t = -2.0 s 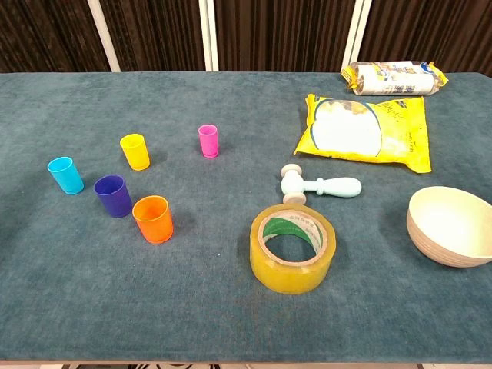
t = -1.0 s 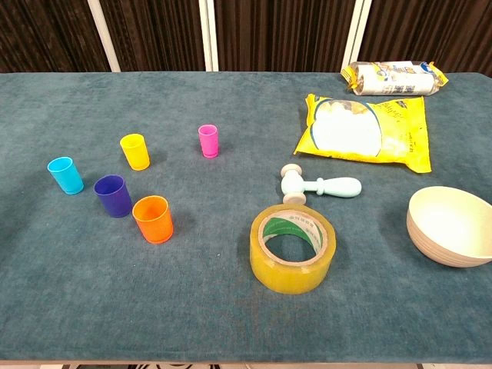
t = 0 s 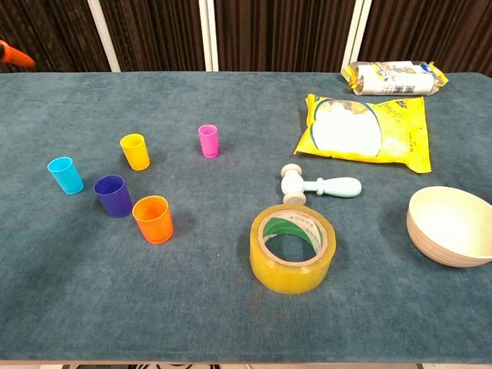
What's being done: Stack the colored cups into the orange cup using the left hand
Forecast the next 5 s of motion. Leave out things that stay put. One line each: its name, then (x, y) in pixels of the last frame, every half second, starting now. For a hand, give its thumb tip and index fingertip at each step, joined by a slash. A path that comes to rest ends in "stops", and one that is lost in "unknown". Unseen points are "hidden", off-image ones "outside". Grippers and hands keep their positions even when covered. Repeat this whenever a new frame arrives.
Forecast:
purple cup: (113, 196) (113, 196) (113, 196) (113, 196) (113, 196) (109, 194) (128, 172) (144, 168) (139, 179) (146, 207) (152, 214)
left robot hand: (0, 142)/(33, 64) (22, 195)/(87, 130) (59, 202)/(112, 152) (84, 201)/(127, 163) (95, 203)/(133, 173) (96, 201)/(123, 180) (115, 178)/(141, 159) (130, 175)/(158, 155) (125, 186)/(155, 167) (121, 202)/(174, 161) (93, 160)/(148, 105)

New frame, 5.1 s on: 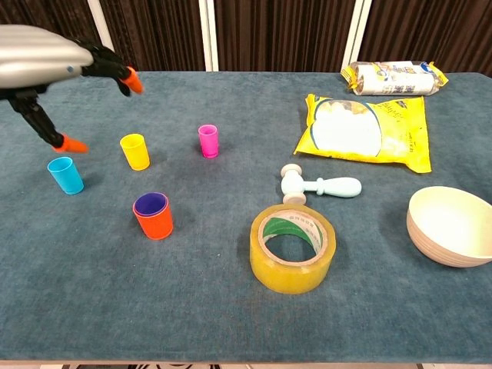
yellow cup: (135, 151) (135, 151) (135, 151) (135, 151) (135, 151) (135, 152) (137, 148) (149, 140) (154, 141) (143, 161) (143, 180)
left robot hand: (86, 149)/(141, 91) (75, 122)/(116, 70) (106, 146)/(140, 110) (123, 153)/(148, 128) (124, 153)/(143, 135) (125, 152)/(140, 137) (128, 147)/(142, 133) (138, 138)/(155, 123) (139, 138)/(160, 123) (127, 157)/(152, 142) (127, 175)/(153, 162)

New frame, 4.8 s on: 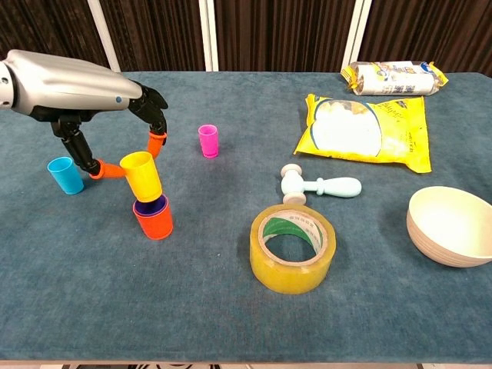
yellow cup: (141, 176) (145, 185) (148, 196) (153, 211) stops
light blue cup: (66, 175) (66, 175) (66, 175) (66, 175) (66, 175) (66, 175) (66, 175) (66, 175) (66, 175) (75, 160) (113, 148)
left robot hand: (125, 171)/(151, 158) (130, 181)/(155, 168) (134, 192)/(161, 180) (110, 181)/(169, 135) (24, 164)/(76, 115) (20, 171)/(61, 132) (48, 184)/(80, 157) (52, 183)/(75, 161) (56, 176)/(74, 162) (65, 161)/(81, 146) (99, 147)/(120, 131)

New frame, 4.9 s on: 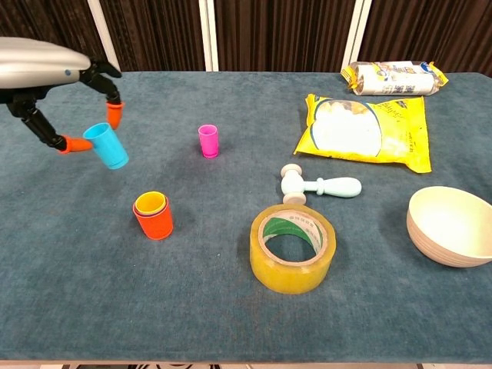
light blue cup: (106, 145) (141, 160) (147, 178) (150, 196) (152, 211) stops
left robot hand: (92, 145)/(113, 128) (128, 158)/(150, 144) (135, 178)/(157, 162) (131, 179)/(176, 139) (132, 165)/(191, 105) (153, 109)/(192, 52) (187, 132)/(216, 87) (203, 143)/(222, 118) (200, 142)/(214, 123) (200, 146)/(212, 127) (202, 146)/(212, 129)

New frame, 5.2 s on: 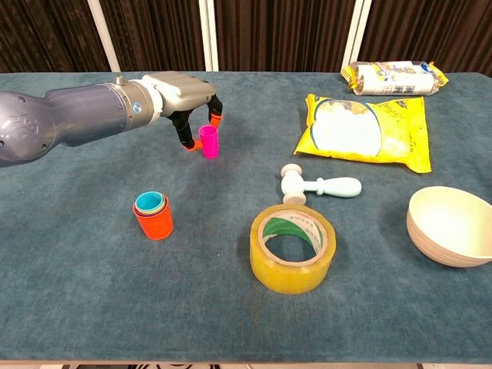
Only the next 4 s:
pink cup: (209, 141) (211, 140) (214, 119) (147, 97) (109, 141) (130, 170) (144, 187) (150, 203) (152, 210)
left robot hand: (202, 145)/(213, 129) (205, 141)/(215, 128) (208, 120)/(218, 106) (135, 96)/(153, 84) (96, 141)/(119, 128) (117, 171)/(139, 158) (130, 184)/(159, 165) (129, 193)/(177, 157) (84, 150)/(136, 95)

